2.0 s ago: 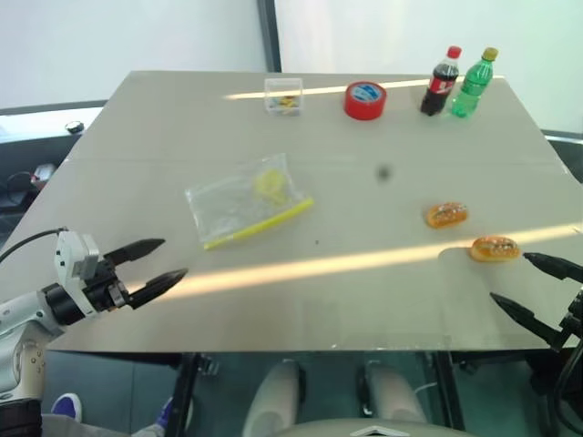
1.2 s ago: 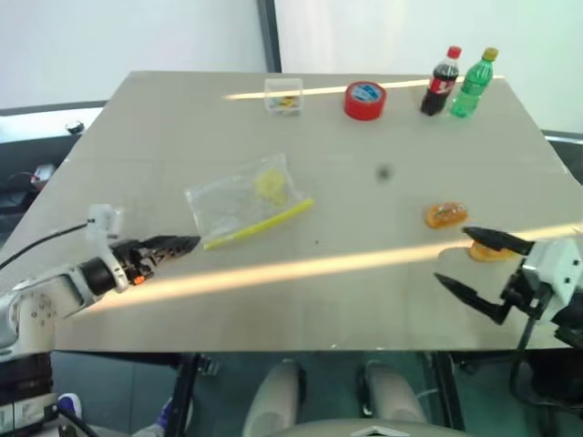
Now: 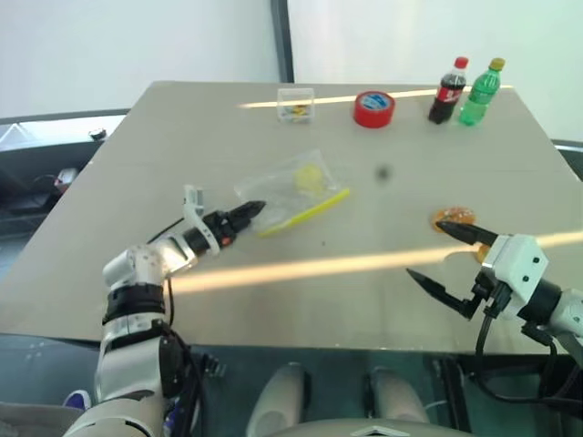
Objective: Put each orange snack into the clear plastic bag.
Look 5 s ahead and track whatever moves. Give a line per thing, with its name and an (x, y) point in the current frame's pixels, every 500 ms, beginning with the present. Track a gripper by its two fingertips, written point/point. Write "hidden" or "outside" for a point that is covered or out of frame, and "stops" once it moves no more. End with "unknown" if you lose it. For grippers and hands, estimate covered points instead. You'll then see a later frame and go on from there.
clear zip bag with yellow seal: (292, 193) (305, 188) (308, 179) (301, 169) (295, 158) (295, 162) (333, 156) (330, 150) (329, 157) (324, 165) (319, 169)
orange bread roll: (453, 219) (456, 219) (453, 218) (446, 215) (439, 212) (439, 212) (440, 209) stops
orange bread roll: (500, 254) (504, 255) (501, 252) (494, 248) (487, 244) stops
left gripper: (266, 202)/(258, 210) (282, 201)/(276, 207) (286, 193)/(280, 199) (284, 179)/(279, 186) (281, 164)/(277, 172) (277, 164)/(272, 172) (257, 158)/(279, 167) (299, 156)/(321, 180) (306, 152)/(317, 168) (297, 164)/(301, 168) (291, 166)/(294, 170)
right gripper: (406, 269)/(435, 223) (399, 266)/(429, 222) (378, 248)/(405, 208) (346, 221)/(365, 186) (314, 193)/(326, 164) (326, 178)/(332, 169) (361, 146)/(366, 137) (349, 130)/(353, 124) (342, 137)/(346, 132) (344, 154)/(348, 149) (332, 161)/(335, 157)

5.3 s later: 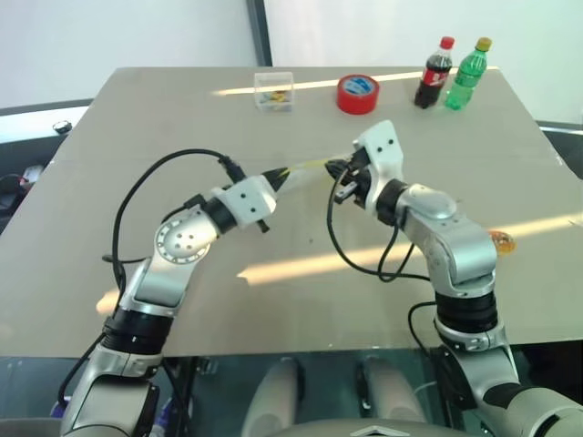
clear zip bag with yellow seal: (315, 172) (313, 174) (310, 175) (311, 178) (313, 182) (307, 178) (305, 169) stops
orange bread roll: (443, 208) (443, 208) (443, 208) (442, 208) (441, 208) (444, 208) (440, 209) (440, 209) (435, 202) (412, 188) (377, 178)
left gripper: (287, 168)/(290, 172) (292, 176)/(295, 180) (297, 185)/(300, 189) (297, 194)/(300, 198) (292, 197)/(295, 201) (281, 191)/(284, 196) (281, 180)/(283, 185) stops
right gripper: (325, 166)/(328, 162) (329, 171)/(332, 168) (339, 176)/(341, 172) (339, 182)/(342, 177) (333, 193)/(339, 177) (344, 202)/(359, 164) (420, 218)/(444, 208) (438, 213)/(444, 199) (427, 205)/(437, 194) (401, 193)/(415, 183) (368, 188)/(384, 178)

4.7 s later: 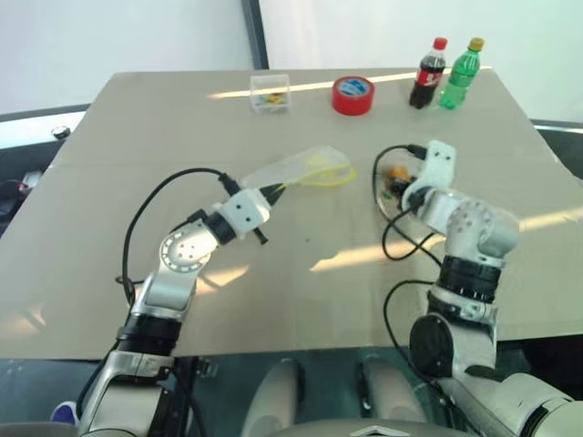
clear zip bag with yellow seal: (302, 169) (302, 168) (305, 169) (303, 175) (301, 175) (306, 180) (312, 187) (315, 184) (317, 182) stops
orange bread roll: (398, 181) (363, 177) (353, 182) (342, 178) (329, 167) (332, 172) (330, 185) (338, 181) stops
left gripper: (282, 184)/(285, 188) (282, 181)/(285, 186) (282, 180)/(285, 185) (289, 189)/(291, 194) (295, 208)/(298, 213) (300, 202)/(302, 207) (299, 199)/(302, 204) (285, 192)/(288, 196) (287, 184)/(289, 189) (288, 177)/(290, 182) (287, 180)/(290, 184)
right gripper: (387, 188)/(402, 177) (355, 188)/(372, 178) (347, 194)/(363, 183) (342, 188)/(353, 176) (329, 177)/(336, 163) (332, 181)/(335, 165) (329, 194)/(334, 177) (354, 202)/(369, 168) (418, 224)/(429, 196) (483, 245)/(489, 224) (492, 249)/(496, 228)

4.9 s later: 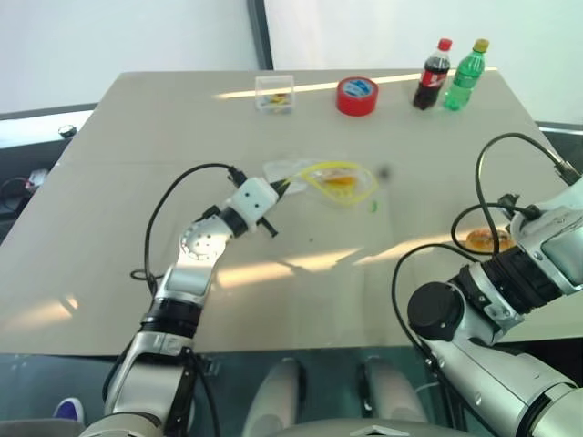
clear zip bag with yellow seal: (322, 180) (322, 181) (321, 180) (316, 180) (315, 185) (312, 188) (313, 186) (307, 184) (310, 182) stops
orange bread roll: (338, 180) (338, 182) (337, 182) (336, 180) (334, 181) (330, 181) stops
orange bread roll: (489, 241) (487, 241) (475, 238) (385, 204) (359, 202) (352, 185) (355, 173) (325, 184) (315, 188) stops
left gripper: (287, 179)/(290, 183) (287, 182)/(290, 187) (286, 182)/(289, 187) (289, 179)/(291, 183) (291, 185)/(294, 190) (295, 208)/(298, 212) (301, 203)/(303, 208) (298, 195)/(300, 200) (291, 187)/(294, 192) stops
right gripper: (493, 249)/(497, 228) (488, 249)/(492, 231) (477, 247)/(481, 229) (382, 208)/(381, 194) (355, 201)/(351, 191) (356, 182)/(351, 171) (363, 172)/(358, 161) (322, 184)/(323, 170) (316, 184)/(342, 175) (302, 190)/(314, 163) (296, 197)/(298, 171)

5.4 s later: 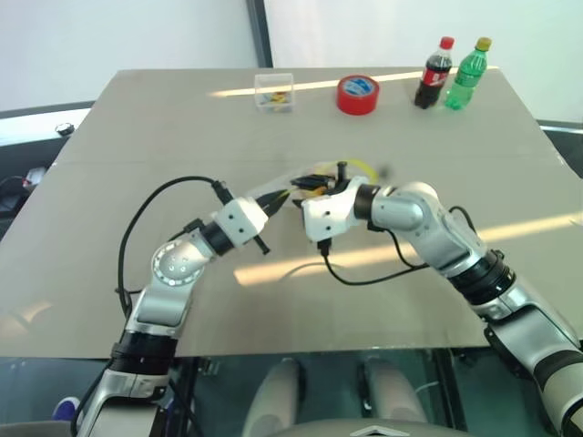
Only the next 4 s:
clear zip bag with yellow seal: (314, 185) (313, 186) (314, 186) (318, 184) (314, 182) (310, 181) (310, 153) (316, 191) (316, 212)
orange bread roll: (328, 181) (327, 181) (328, 182) (329, 182) (330, 183) (330, 182) (336, 168) (338, 190) (337, 194)
orange bread roll: (314, 190) (314, 190) (313, 190) (310, 187) (308, 185) (305, 183) (304, 166) (306, 190) (307, 200)
left gripper: (287, 189)/(290, 193) (287, 191)/(290, 195) (288, 191)/(291, 195) (284, 180)/(287, 185) (275, 172)/(277, 178) (267, 166)/(270, 172) (258, 124)/(261, 129) (273, 198)/(275, 203) (266, 224)/(282, 254)
right gripper: (292, 201)/(291, 181) (298, 198)/(294, 178) (296, 194)/(294, 186) (297, 184)/(296, 177) (334, 173)/(333, 167) (361, 166)/(361, 160) (370, 127)/(372, 121) (377, 198)/(379, 191) (388, 233)/(406, 201)

